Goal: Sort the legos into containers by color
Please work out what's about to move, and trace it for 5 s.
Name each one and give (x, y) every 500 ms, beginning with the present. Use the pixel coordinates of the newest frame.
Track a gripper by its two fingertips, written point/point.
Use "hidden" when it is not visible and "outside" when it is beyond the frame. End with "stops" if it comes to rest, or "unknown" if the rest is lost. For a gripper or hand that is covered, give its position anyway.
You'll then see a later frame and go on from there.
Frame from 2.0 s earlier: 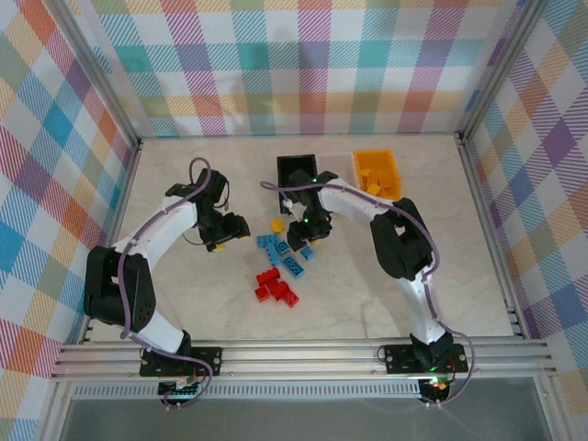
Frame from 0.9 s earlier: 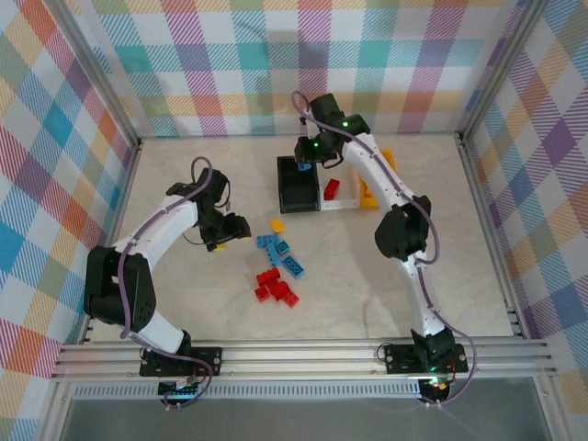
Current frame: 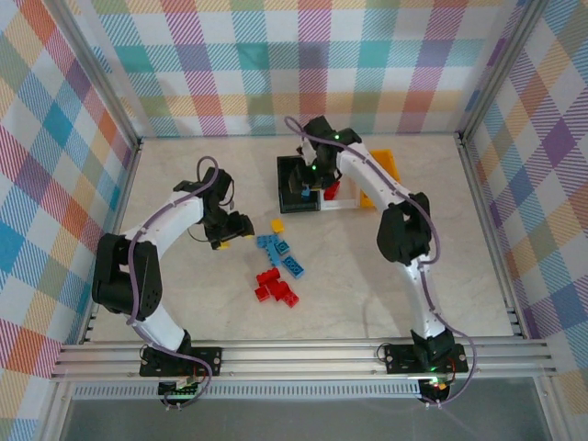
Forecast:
long blue lego brick: (292, 266) (292, 266) (293, 266) (298, 263) (302, 260) (314, 228) (302, 180) (288, 192) hidden hidden hidden
robot's left gripper: (230, 245)/(249, 237) (230, 256)/(248, 247) (227, 259)/(245, 248) (226, 259)/(244, 249) (228, 259)/(246, 249) (229, 257)/(247, 246) (227, 258)/(245, 248) (227, 258)/(245, 249) (231, 252)/(248, 242) (229, 256)/(247, 245) (227, 259)/(244, 248)
robot's right gripper: (295, 191)/(310, 189) (289, 264)/(306, 255) (285, 266)/(302, 257) (289, 265)/(303, 255) (295, 261)/(304, 255) (308, 222)/(316, 219) (294, 174)/(303, 173) (289, 179)/(303, 177) (288, 203)/(304, 201) (279, 245)/(293, 242) (283, 245)/(293, 242)

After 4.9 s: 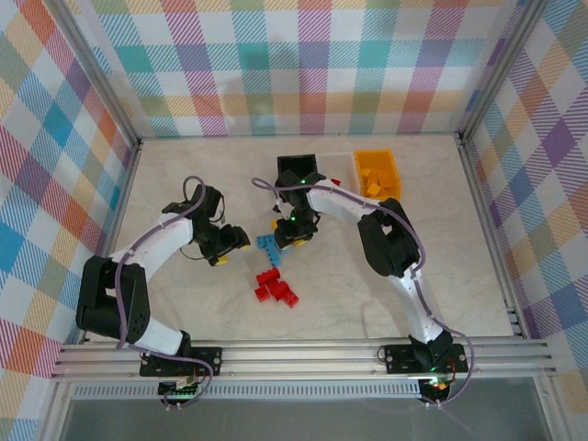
square blue lego brick: (282, 247) (289, 246) (300, 249) (304, 249) (308, 248) (306, 223) (301, 186) (298, 189) hidden hidden hidden
robot's left gripper: (227, 258)/(245, 247) (225, 259)/(243, 248) (226, 260)/(244, 250) (225, 263)/(243, 252) (225, 263)/(243, 252) (225, 263)/(243, 252) (223, 265)/(241, 254) (224, 267)/(242, 257) (221, 264)/(239, 253) (214, 274)/(233, 261) (215, 276)/(233, 262)
robot's right gripper: (283, 248)/(294, 245) (284, 242)/(293, 240) (300, 247)/(317, 242) (296, 248)/(314, 244) (302, 248)/(313, 246) (295, 223)/(304, 221) (296, 185)/(305, 184) (290, 183)/(306, 182) (267, 219)/(286, 215) (262, 245)/(283, 239) (267, 254)/(286, 248)

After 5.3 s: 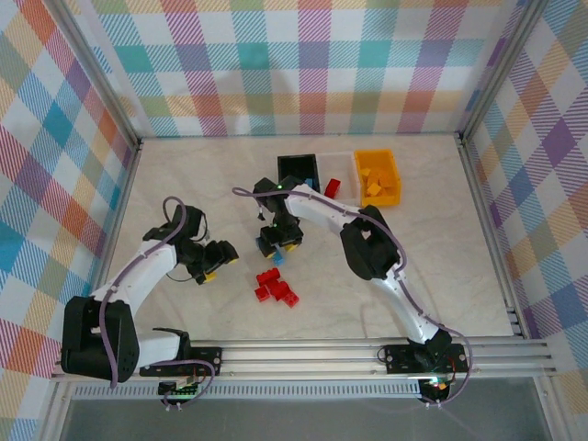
long blue lego brick: (276, 254) (283, 253) (291, 227) (301, 185) (294, 182) (291, 180) (290, 178) (290, 178) (290, 178) (290, 178) hidden
long blue lego brick: (267, 241) (267, 241) (267, 241) (267, 241) (267, 241) (267, 241) (266, 241) (265, 241) (264, 241) (274, 227) (295, 185)
robot's left gripper: (216, 274)/(234, 260) (216, 274)/(234, 261) (217, 273)/(235, 260) (218, 265)/(237, 253) (219, 260)/(239, 249) (238, 251)/(267, 240) (255, 242)/(285, 235) (253, 242)/(280, 236) (254, 242)/(273, 238) (266, 226)/(284, 221) (289, 181)/(305, 175)
robot's right gripper: (270, 256)/(286, 250) (277, 255)/(283, 252) (293, 218)/(299, 217) (296, 178)/(302, 179) (290, 175)/(301, 177) (291, 176)/(307, 179) (305, 191)/(322, 193) (305, 194)/(322, 196) (304, 194)/(321, 196) (312, 197)/(328, 199) (328, 199)/(345, 201)

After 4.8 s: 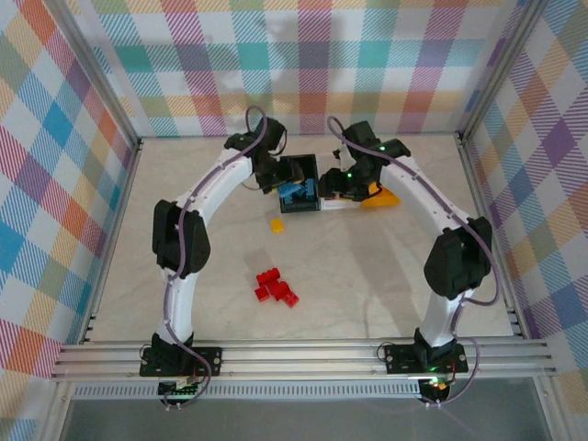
long blue lego brick: (289, 189) (302, 179) (300, 186) hidden hidden hidden hidden hidden hidden hidden hidden
robot's left gripper: (279, 189)/(296, 182) (293, 176)/(310, 169) (293, 180)/(315, 171) (276, 166)/(301, 157) (239, 207)/(265, 196) (227, 228)/(253, 216) (208, 242)/(234, 226) (203, 252)/(230, 233) (201, 259)/(228, 240) stops
robot's right gripper: (322, 195)/(339, 197) (328, 201)/(346, 204) (322, 204)/(339, 209) (307, 201)/(324, 206) (287, 209)/(305, 211) (279, 217)/(297, 218) (267, 242)/(287, 239) (268, 237)/(288, 232) (265, 230)/(287, 223) (270, 227)/(288, 221) (274, 228)/(287, 222)

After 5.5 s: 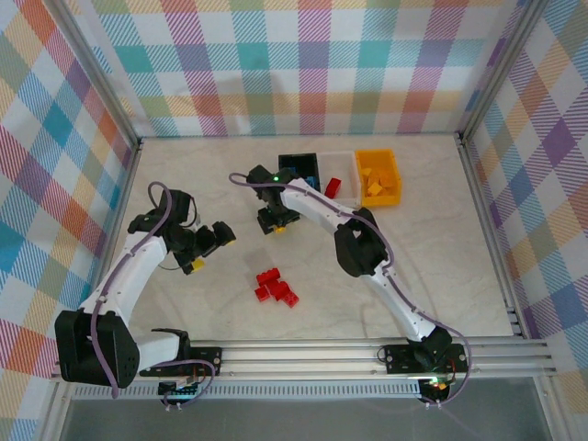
small yellow lego brick: (278, 227) (277, 229) (289, 220) (351, 185) (374, 170) (372, 173) stops
robot's left gripper: (204, 262)/(230, 242) (204, 263)/(231, 243) (207, 260)/(232, 239) (230, 250)/(258, 235) (226, 257)/(256, 244) (224, 259)/(254, 247) (228, 255)/(257, 241) (220, 258)/(249, 243) (206, 266)/(233, 246) (204, 273)/(230, 252) (194, 287)/(219, 263)
robot's right gripper: (271, 229)/(287, 221) (273, 228)/(282, 224) (293, 201)/(303, 200) (363, 164)/(372, 168) (373, 163)/(382, 167) (367, 155)/(383, 163) (346, 152)/(365, 159) (292, 223)/(312, 221) (283, 257)/(303, 251) (275, 275)/(294, 264) (269, 293)/(289, 276)

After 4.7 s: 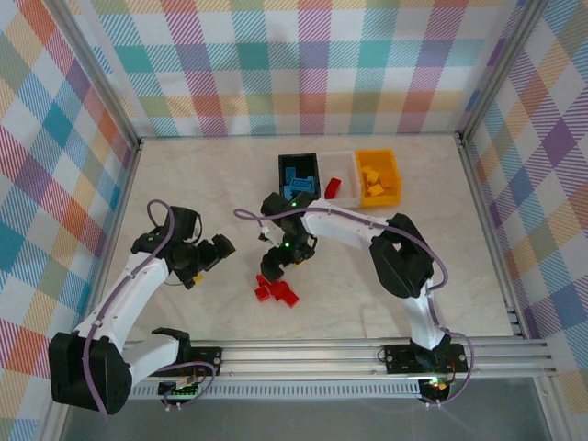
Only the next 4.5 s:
red lego brick: (281, 290) (281, 290) (283, 289) (296, 255) (311, 215) (326, 175) (336, 172) (335, 171) hidden (335, 171)
small red lego brick: (273, 287) (273, 287) hidden hidden hidden (285, 265) stops
robot's left gripper: (203, 275)/(229, 253) (194, 288)/(218, 263) (195, 291)/(218, 266) (195, 291)/(218, 265) (196, 291)/(219, 265) (207, 282)/(232, 259) (217, 269)/(244, 250) (219, 262)/(246, 242) (212, 266)/(235, 244) (208, 268)/(232, 245)
robot's right gripper: (272, 280)/(293, 266) (269, 297)/(289, 278) (275, 300)/(293, 281) (276, 289)/(288, 277) (282, 270)/(294, 260) (316, 177)/(330, 174) (327, 169)/(344, 169) (320, 161)/(343, 161) (279, 245)/(303, 237) (279, 259)/(299, 250)

